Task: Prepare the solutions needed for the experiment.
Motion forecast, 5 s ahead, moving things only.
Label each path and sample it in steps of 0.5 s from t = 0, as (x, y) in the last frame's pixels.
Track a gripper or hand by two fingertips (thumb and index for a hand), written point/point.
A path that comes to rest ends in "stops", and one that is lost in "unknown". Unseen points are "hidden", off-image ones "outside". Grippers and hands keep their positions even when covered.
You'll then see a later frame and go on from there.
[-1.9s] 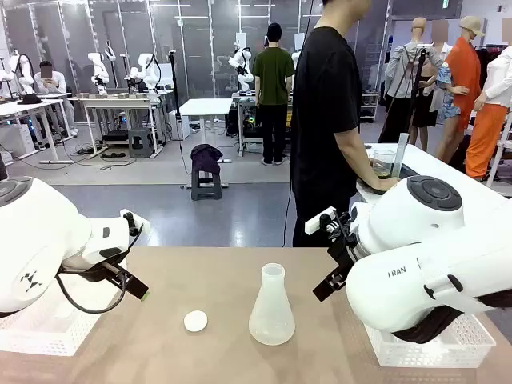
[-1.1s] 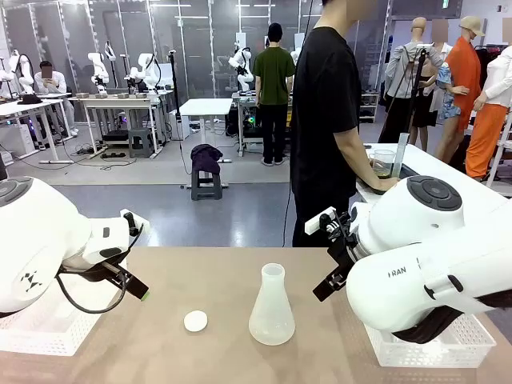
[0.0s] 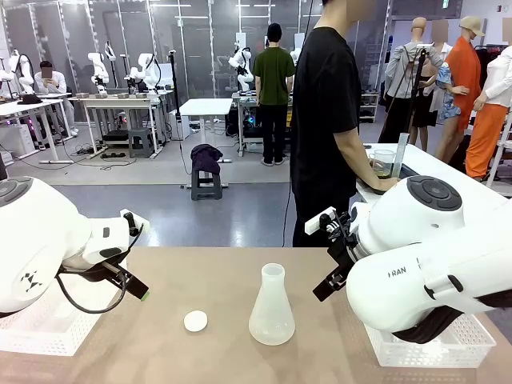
plastic graduated cylinder: (399, 158) (399, 158) (399, 158) (399, 158) (399, 158) (399, 158) (399, 158) (392, 157) (371, 157) (321, 160) (270, 164)
clear plastic measuring beaker: (384, 163) (384, 163) (384, 163) (384, 163) (384, 163) (384, 163) (384, 163) (383, 163) (375, 164) (339, 169) (304, 174)
hand on the left: (397, 180)/(405, 184) (397, 180)/(405, 184) (397, 180)/(405, 184) (397, 180)/(405, 184) (397, 180)/(405, 184) (395, 179)/(403, 183) (397, 170)/(403, 177) (392, 165)/(396, 173) (373, 163)/(377, 173) (324, 168)/(325, 179) (276, 172)/(274, 185)
hand on the right: (374, 161)/(379, 166) (374, 161)/(379, 166) (374, 161)/(379, 166) (374, 161)/(379, 166) (374, 161)/(379, 166) (374, 160)/(381, 164) (371, 157)/(378, 154) (370, 155)/(377, 149) (365, 155)/(372, 149) (336, 157)/(343, 156) (308, 159)/(313, 162)
robot's left gripper: (143, 296)/(117, 278) (143, 296)/(117, 278) (146, 292)/(121, 275) (149, 267)/(125, 258) (148, 264)/(125, 256) (153, 250)/(136, 258) (142, 241)/(133, 267) (120, 217)/(122, 251) (109, 223)/(116, 254) (111, 221)/(121, 251) (111, 221)/(120, 251)
robot's right gripper: (347, 275)/(319, 295) (347, 275)/(319, 295) (350, 266)/(323, 285) (350, 241)/(318, 252) (348, 239)/(316, 248) (338, 243)/(307, 242) (338, 250)/(317, 237) (342, 253)/(330, 230) (344, 249)/(341, 217) stops

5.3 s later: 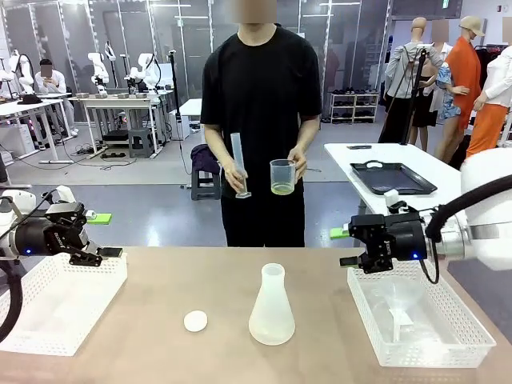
plastic graduated cylinder: (239, 166) (234, 179) (226, 193) (211, 202) (207, 206) (207, 208) (210, 209) (215, 208) stops
clear plastic measuring beaker: (282, 177) (285, 196) (284, 213) (271, 219) (268, 220) (275, 219) (277, 217) (276, 222) (270, 229) stops
hand on the left: (246, 175)/(243, 188) (242, 191)/(236, 205) (234, 206)/(226, 221) (220, 215)/(213, 231) (216, 219)/(210, 236) (217, 221)/(211, 237) (220, 222)/(215, 238) (225, 221)/(220, 238) (223, 224)/(216, 241) stops
hand on the right: (290, 160)/(296, 166) (293, 175)/(300, 184) (292, 189)/(300, 200) (279, 196)/(287, 205) (276, 196)/(284, 205) (282, 195)/(291, 204) (283, 193)/(292, 203) (283, 198)/(292, 207) (281, 206)/(289, 216) stops
robot's right gripper: (340, 261)/(332, 233) (375, 256)/(357, 245) (378, 254)/(360, 243) (390, 255)/(375, 253) (412, 247)/(414, 261) (414, 247)/(415, 261) (404, 258)/(415, 276) (402, 271)/(415, 288) (400, 280)/(414, 294) (401, 285)/(413, 293) (403, 289)/(408, 292)

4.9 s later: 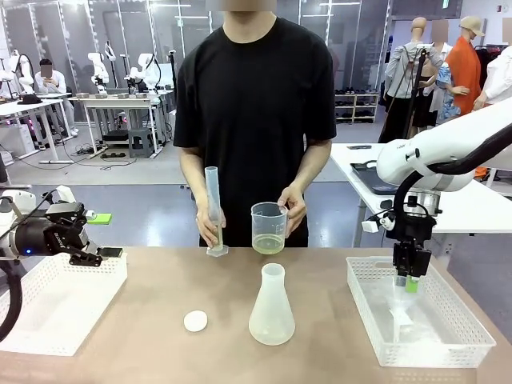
translucent plastic funnel: (398, 302) (394, 291) (394, 282) (405, 259) (414, 233) (417, 217) (390, 208) (340, 197) (296, 191) (284, 194) (273, 197)
robot's right gripper: (403, 288)/(409, 292) (404, 292)/(404, 292) (402, 289)/(403, 289) (414, 259)/(414, 260) (427, 219)/(427, 220) (428, 216)/(429, 217) (409, 209)/(410, 210) (340, 183)/(341, 184) (305, 185)/(306, 186) (281, 190)/(283, 191) (287, 190)/(288, 191)

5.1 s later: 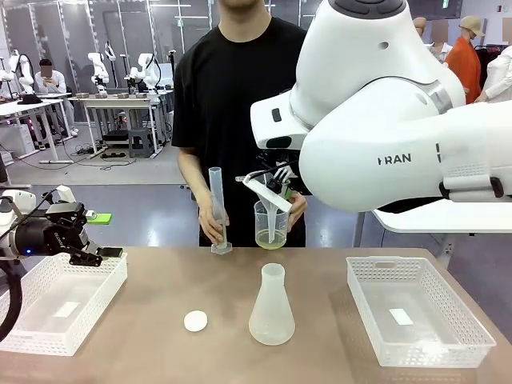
translucent plastic funnel: (270, 198) (269, 209) (269, 219) (271, 225) (274, 233) (274, 239) (274, 244) (272, 252) (271, 259) stops
robot's right gripper: (286, 191)/(288, 192) (285, 205)/(286, 206) (285, 214)/(286, 215) (288, 220)/(289, 221) (291, 230)/(292, 231) (290, 236)/(291, 237) (291, 242)/(292, 243) (287, 251)/(289, 252) (281, 252)/(290, 260) (276, 248)/(297, 267) (275, 247)/(298, 268)

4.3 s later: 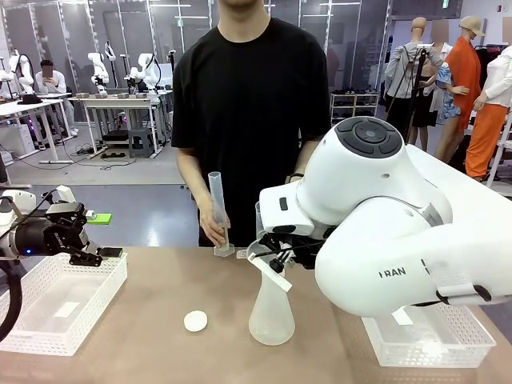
plastic graduated cylinder: (219, 214) (219, 215) (219, 215) (217, 215) (212, 215) (206, 214) (216, 209) (220, 217) stops
clear plastic measuring beaker: (273, 226) (274, 226) (276, 226) (279, 224) (283, 220) (288, 215) (303, 209) (305, 214) (306, 215) stops
hand on the left: (230, 226)/(225, 242) (230, 226)/(225, 243) (230, 226)/(225, 243) (228, 226)/(224, 242) (223, 225)/(219, 240) (218, 223)/(214, 238) (215, 205)/(214, 226) (216, 208)/(213, 230) (216, 209)/(211, 231) stops
hand on the right: (284, 202)/(292, 212) (285, 202)/(293, 211) (286, 201)/(294, 211) (289, 199)/(297, 208) (293, 194)/(302, 203) (298, 189)/(306, 198) (308, 176)/(317, 186) (309, 176)/(315, 188) (305, 178)/(313, 189) (301, 180)/(311, 189) (296, 182)/(308, 189)
robot's right gripper: (276, 248)/(295, 265) (275, 247)/(298, 268) (275, 247)/(298, 268) (274, 245)/(298, 265) (283, 216)/(310, 237) (330, 212)/(351, 241) (339, 209)/(356, 240) (364, 224)/(374, 255) (410, 245)/(406, 261) (407, 245)/(401, 259) (406, 256)/(399, 263)

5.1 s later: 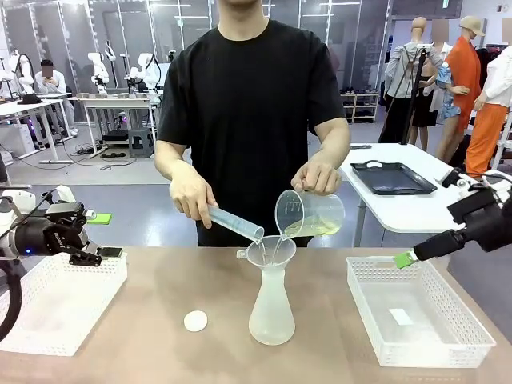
plastic graduated cylinder: (221, 218) (221, 214) (220, 211) (221, 209) (224, 210) (227, 211) (221, 210) (213, 209) (206, 207) (208, 207) (237, 203)
clear plastic measuring beaker: (310, 214) (310, 212) (311, 209) (311, 208) (312, 207) (313, 206) (303, 210) (292, 216) (280, 221) (282, 221) (313, 220)
hand on the left: (217, 206)/(209, 227) (218, 202)/(209, 223) (219, 198)/(209, 219) (221, 197)/(210, 217) (222, 198)/(213, 218) (224, 200)/(215, 220) (221, 204)/(213, 222) (216, 208)/(209, 224) (212, 213)/(206, 227) (214, 212)/(210, 226) (241, 205)/(245, 224)
hand on the right: (295, 182)/(308, 189) (291, 182)/(303, 187) (287, 182)/(298, 186) (288, 180)/(298, 184) (294, 176)/(306, 183) (301, 173)/(314, 181) (298, 179)/(309, 188) (292, 188)/(302, 197) (286, 197)/(295, 205) (290, 198)/(298, 206) (322, 198)/(331, 205)
robot's right gripper: (404, 260)/(397, 262) (387, 250)/(389, 235) (390, 263)/(392, 244) (390, 264)/(392, 245) (390, 264)/(392, 245) (390, 264)/(392, 245) (390, 264)/(392, 245) (390, 264)/(392, 245) (390, 264)/(392, 245) (383, 264)/(380, 247) (361, 255)/(348, 240)

